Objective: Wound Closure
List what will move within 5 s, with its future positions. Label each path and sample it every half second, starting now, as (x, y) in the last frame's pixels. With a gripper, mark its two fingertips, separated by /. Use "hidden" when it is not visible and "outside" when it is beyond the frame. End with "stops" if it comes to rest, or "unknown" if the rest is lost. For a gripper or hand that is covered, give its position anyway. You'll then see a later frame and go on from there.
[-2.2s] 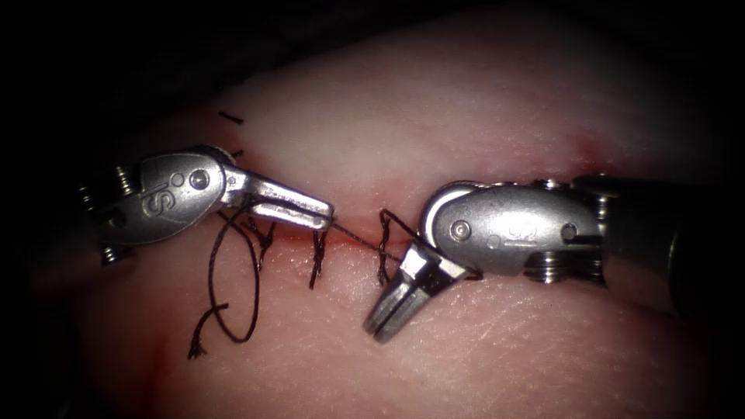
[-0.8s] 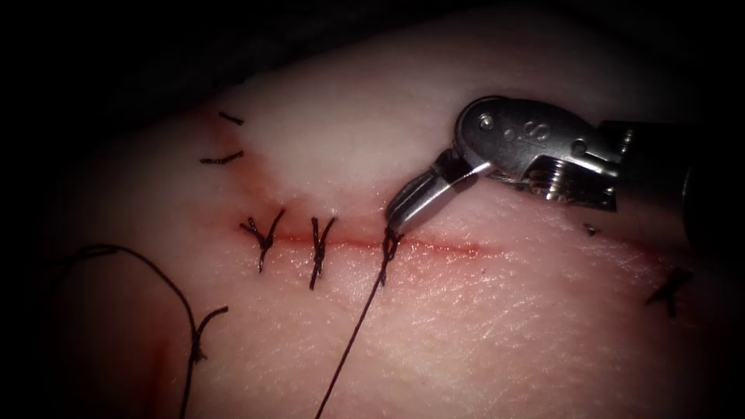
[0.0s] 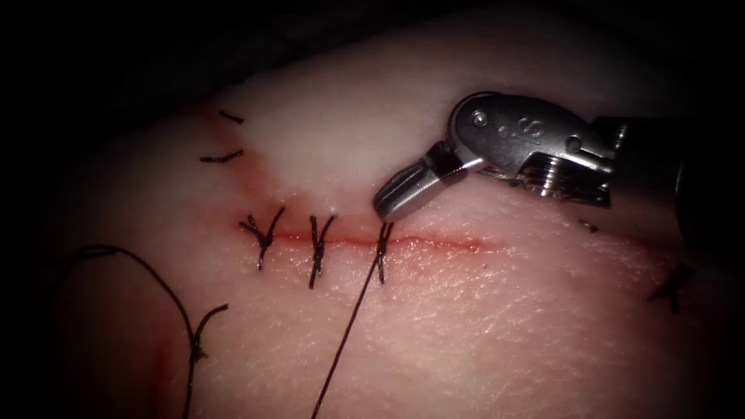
long black suture thread: (239, 332) (245, 290) (251, 249) (257, 221) (260, 250) (289, 295) (313, 308) (320, 308) (320, 308) (291, 274) (283, 190)
small black thread offcut: hidden hidden hidden (401, 190) (420, 197) (416, 197) (407, 194) (407, 194) (405, 192) hidden hidden
left gripper: outside outside outside (386, 115)/(380, 137) (367, 159)/(362, 178) (378, 244)/(374, 258) (403, 279)/(399, 293) (423, 274)/(419, 287) (419, 270)/(416, 285) (368, 196)/(364, 212) (403, 66)/(401, 79)
right gripper: (376, 207)/(385, 220) (324, 220)/(331, 235) (272, 233)/(276, 251) (240, 236)/(241, 255) (285, 197)/(282, 216) (327, 185)/(319, 203) (387, 185)/(355, 208) (434, 179)/(387, 205) (406, 177)/(380, 187) (385, 209)/(377, 218) (381, 229)/(373, 238)

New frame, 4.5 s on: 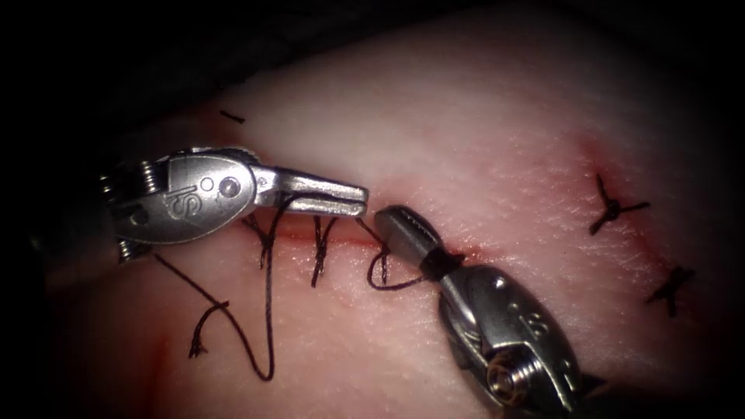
long black suture thread: (291, 274) (283, 190) (279, 150) (279, 148) (279, 151) (261, 162) (242, 172) (227, 180) (221, 186) (215, 196) (206, 211)
small black thread offcut: hidden hidden hidden hidden (393, 285) (388, 281) (382, 278) stops
left gripper: (368, 196)/(364, 212) (403, 66)/(401, 79) outside outside outside outside outside (233, 30)/(236, 58) (249, 35)/(251, 65) (268, 63)/(267, 88) (266, 86)/(264, 114)
right gripper: (385, 209)/(377, 218) (381, 229)/(373, 238) (377, 251)/(369, 261) (378, 270)/(370, 281) (383, 286)/(375, 300) (398, 250)/(377, 282) (414, 214)/(379, 265) (414, 173)/(368, 237) (346, 168)/(300, 233) (325, 173)/(285, 242) (323, 165)/(286, 227)

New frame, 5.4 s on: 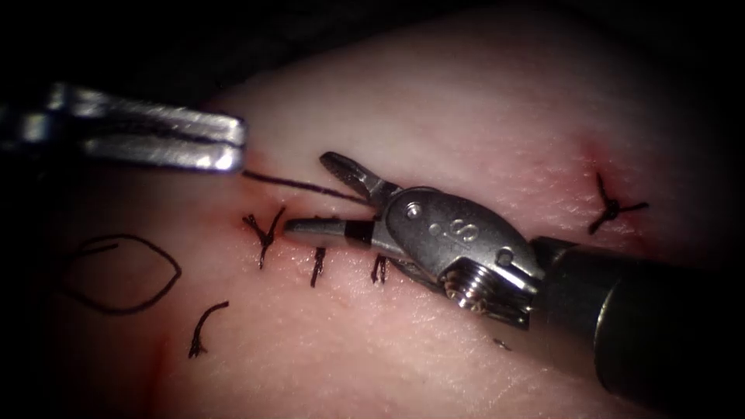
long black suture thread: (192, 239) (176, 277) (161, 308) (206, 326) (228, 341) (204, 340) (203, 338) (242, 330) (241, 331) (236, 329) (234, 325)
short curved thread scrap: (206, 328) (206, 328) (206, 328) hidden hidden hidden (205, 338) (199, 351) hidden hidden hidden
left gripper: (244, 132)/(241, 161) outside outside (365, 246)/(370, 376) (356, 262)/(367, 379) (293, 257)/(296, 379) (276, 225)/(274, 343) (362, 213)/(365, 291) (397, 235)/(401, 292) (396, 238)/(399, 296) (387, 251)/(388, 284)
right gripper: (322, 156)/(285, 228) (436, 149)/(410, 226) (521, 146)/(503, 228) (487, 163)/(467, 246) (470, 174)/(449, 258) (467, 182)/(447, 267) (469, 189)/(449, 275) (469, 190)/(450, 275) (468, 189)/(448, 274) (465, 190)/(445, 274) (453, 203)/(433, 289)

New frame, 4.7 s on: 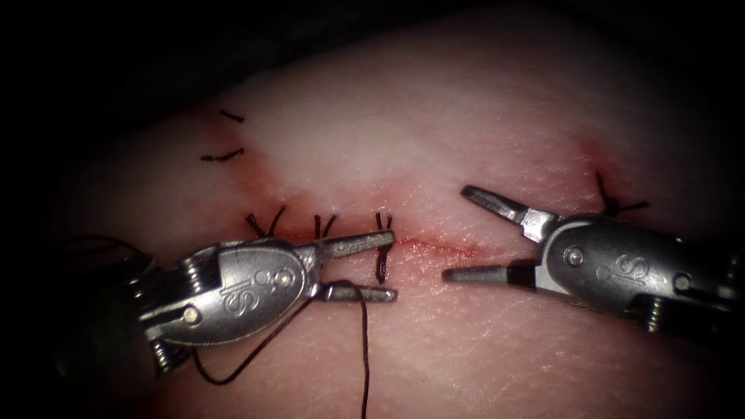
long black suture thread: (235, 328) (233, 324) (233, 324) (233, 326) (233, 328) (233, 328) (227, 340) (233, 314) (285, 221) stops
short curved thread scrap: hidden hidden hidden hidden hidden hidden hidden (208, 313) (214, 283) (217, 279) (220, 275)
small black thread offcut: (380, 274) (378, 270) (376, 274) (374, 276) hidden hidden hidden hidden hidden hidden (310, 145)
left gripper: (393, 237)/(396, 296) (383, 261)/(383, 276) (380, 267)/(380, 280) (374, 268)/(374, 282) (387, 280)/(387, 296) (390, 279)/(390, 294) (380, 301)/(378, 318) (296, 215)/(296, 230) (310, 142)/(310, 152) (295, 133)/(296, 187) (281, 125)/(282, 222)
right gripper: (463, 191)/(443, 275) (446, 211)/(426, 299) (360, 203)/(338, 289) (317, 207)/(303, 287) (294, 209)/(291, 294) (290, 232)/(293, 293) (276, 258)/(285, 313) (464, 213)/(441, 299) (508, 215)/(482, 298) (502, 219)/(477, 300) (497, 222)/(471, 303)

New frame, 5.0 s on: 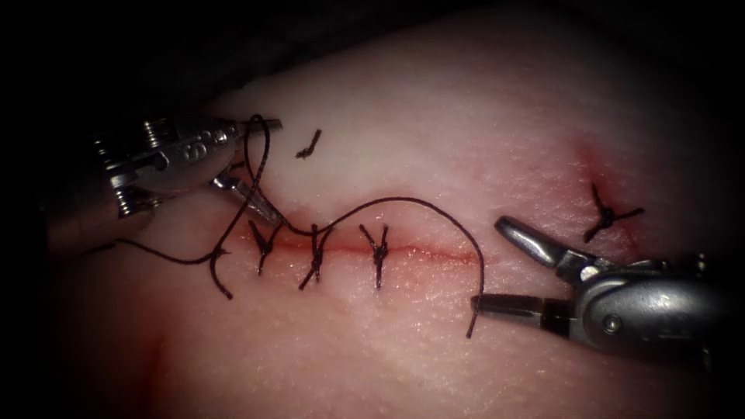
long black suture thread: (285, 221) (215, 256) (157, 285) (169, 270) (262, 297) (663, 268) hidden (624, 218) (510, 209) (397, 197) (384, 209)
curved suture needle: hidden hidden hidden hidden hidden hidden hidden (480, 336) (472, 323) (457, 300) (452, 293)
short curved thread scrap: (220, 275) (209, 310) (206, 313) (207, 318) (231, 332) hidden hidden hidden (230, 334) stops
small black thread offcut: (310, 145) (312, 139) (311, 137) (318, 132) (313, 136) hidden hidden hidden hidden (315, 135) (312, 133)
frayed black thread: (87, 254) (87, 254) (87, 254) (87, 254) hidden hidden hidden hidden (499, 139) (465, 126) (462, 122)
left gripper: (281, 125)/(282, 222) (116, 105)/(154, 207) (79, 212)/(64, 283) (155, 243)/(149, 277) (235, 270)/(234, 285) (640, 228)/(636, 246) outside (593, 45)/(571, 203) (376, 62)/(358, 242) (212, 159)/(175, 340) (113, 235)/(58, 413)
right gripper: (497, 222)/(471, 303) (497, 232)/(471, 311) (485, 240)/(460, 318) (495, 249)/(469, 327) (488, 253)/(462, 331) (483, 257)/(455, 338) (503, 279)/(469, 358) (502, 281)/(464, 361) (503, 283)/(464, 362) outside (680, 391)/(617, 417)

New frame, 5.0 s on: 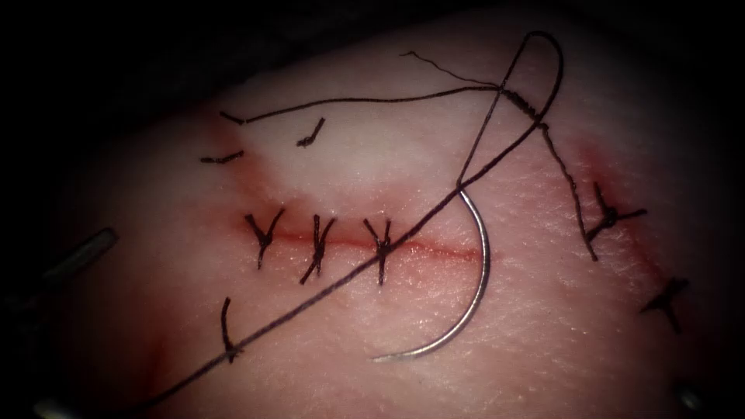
long black suture thread: (384, 209) (198, 151) (227, 210) (229, 206) (225, 187) (221, 169) (157, 227) (297, 204) (305, 204) (282, 224) (258, 244)
curved suture needle: (452, 293) (377, 244) stops
left gripper: (113, 235)/(58, 413) outside (218, 128)/(275, 346) outside outside outside outside (387, 222)/(433, 372) (389, 239)/(417, 354) (367, 264)/(394, 382) (345, 289)/(371, 410)
right gripper: (680, 391)/(617, 417) (652, 303)/(605, 398) (638, 303)/(590, 397) (615, 308)/(566, 401) (588, 314)/(540, 407) (562, 320)/(513, 412) (556, 319)/(508, 411) (569, 328)/(520, 417) (565, 334)/(521, 406) (498, 253)/(439, 322) (432, 172)/(357, 239)

